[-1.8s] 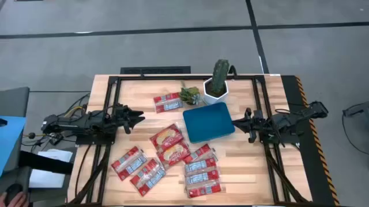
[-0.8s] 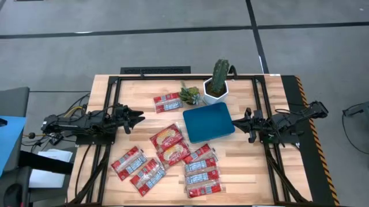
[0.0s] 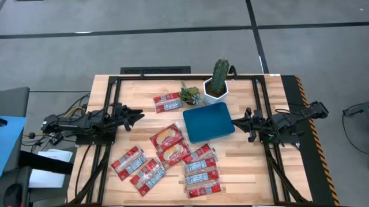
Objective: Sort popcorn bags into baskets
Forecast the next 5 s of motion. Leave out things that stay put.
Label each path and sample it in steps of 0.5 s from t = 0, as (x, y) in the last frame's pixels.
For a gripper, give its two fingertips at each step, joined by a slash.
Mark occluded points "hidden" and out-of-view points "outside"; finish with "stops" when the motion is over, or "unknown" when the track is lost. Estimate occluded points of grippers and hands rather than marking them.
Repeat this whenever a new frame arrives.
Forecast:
red popcorn bag: (203, 183) (203, 183) (203, 183) (203, 183) (203, 183) (203, 183) (203, 183) (204, 183) (201, 175) (199, 157) (201, 120)
robot's left gripper: (143, 110)/(144, 114) (142, 109)/(143, 111) (141, 107)/(142, 109) (137, 105)/(133, 106) (133, 103)/(130, 106) (141, 110)/(140, 114) stops
robot's right gripper: (232, 122)/(232, 120) (232, 120)/(232, 119) (235, 115)/(235, 114) (250, 106)/(248, 105) (225, 144)/(224, 136) (216, 176)/(214, 167) (210, 180)/(208, 171) (212, 177)/(210, 171) (211, 170)/(211, 170) (208, 149)/(208, 149) (215, 122)/(215, 122)

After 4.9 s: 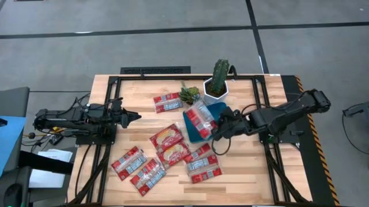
red popcorn bag: (201, 120) (201, 121) (200, 123) (198, 124) stops
red popcorn bag: (204, 169) (204, 169) (204, 169) (204, 169) (204, 169) (205, 169) (205, 169) (205, 164) (206, 157) (206, 149) (209, 118)
robot's right gripper: (214, 123)/(214, 123) (212, 126)/(212, 126) (208, 127)/(209, 127) (200, 131)/(204, 129) (204, 160)/(205, 151) (207, 178)/(204, 168) (207, 174)/(205, 164) (211, 169)/(211, 166) (212, 165)/(212, 165) (211, 150)/(211, 150) (214, 119)/(214, 119)

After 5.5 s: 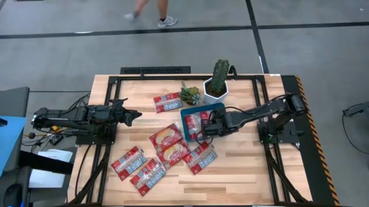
red popcorn bag: (200, 158) (200, 158) (201, 158) (202, 157) (204, 157) (207, 144) (210, 131) (212, 121) stops
robot's left gripper: (138, 110)/(142, 113) (138, 111)/(142, 113) (138, 111)/(142, 114) (137, 111)/(141, 114) (137, 111)/(141, 114) (137, 111)/(141, 114) (137, 111)/(141, 114) (137, 111)/(141, 114) (137, 111)/(141, 114) (138, 110)/(142, 114) (149, 107)/(153, 114)
robot's right gripper: (214, 119)/(215, 118) (198, 143)/(199, 141) (198, 168)/(195, 158) (202, 163)/(200, 155) (203, 161)/(203, 161) (201, 158)/(201, 158) (207, 121)/(207, 121) (210, 115)/(210, 115) (213, 114)/(215, 114) (202, 114)/(207, 113) (191, 136)/(196, 131)

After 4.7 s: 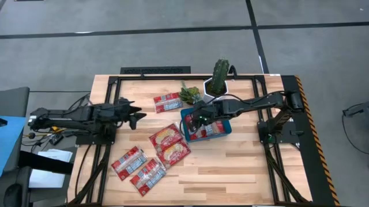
red popcorn bag: (168, 102) (166, 106) (165, 110) (164, 114) (158, 125) (157, 129) stops
red and yellow popcorn bag: (166, 137) (166, 137) (166, 137) (166, 137) (167, 142) (167, 144) (167, 144) (167, 143) (167, 141) (167, 140) (178, 131)
robot's left gripper: (143, 108)/(147, 113) (151, 97)/(156, 104) (162, 90)/(165, 97) (153, 115)/(156, 120) (145, 129)/(148, 134) stops
robot's right gripper: (191, 123)/(196, 120) (192, 142)/(197, 138) (195, 148)/(198, 143) (196, 148)/(199, 143) (179, 140)/(179, 132) (170, 145)/(166, 135) (172, 156)/(165, 147) (173, 149)/(168, 142) (170, 148)/(170, 148) (162, 140)/(162, 140) (179, 133)/(179, 133)

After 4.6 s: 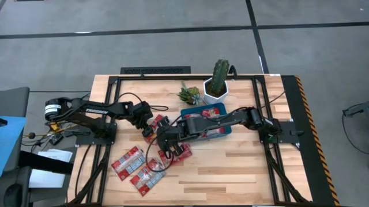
red and yellow popcorn bag: (167, 140) (181, 128) (195, 117) (197, 112) (198, 112) (197, 119) (195, 122) stops
robot's left gripper: (147, 129)/(151, 134) (148, 128)/(152, 133) (151, 126)/(155, 131) (151, 124)/(156, 128) (151, 124)/(156, 128) (151, 124)/(156, 129) (151, 125)/(156, 129) (151, 125)/(156, 129) (151, 124)/(156, 129) (151, 127)/(156, 131) (151, 129)/(155, 133)
robot's right gripper: (162, 139)/(162, 139) (184, 129)/(184, 129) (198, 119)/(198, 119) (203, 110)/(203, 110) (199, 114)/(199, 114) (204, 116)/(204, 116) (198, 116)/(198, 116) (199, 119)/(200, 118) (187, 119)/(192, 116) (186, 141)/(185, 134) (171, 158)/(168, 148)

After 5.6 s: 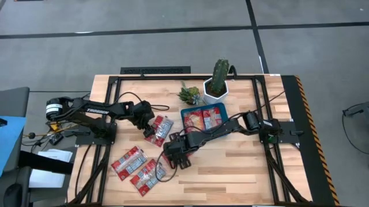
red and yellow popcorn bag: (178, 153) (179, 153) (176, 151) (181, 142) (203, 130) (213, 123) (214, 122) stops
robot's right gripper: (176, 159)/(173, 149) (178, 157)/(177, 153) (172, 155)/(172, 155) (175, 136)/(175, 136) (201, 123)/(201, 123) (212, 116)/(213, 116) (211, 115)/(215, 114) (194, 115)/(198, 112) (206, 113)/(208, 111) (201, 112)/(202, 110) (199, 117)/(201, 115)

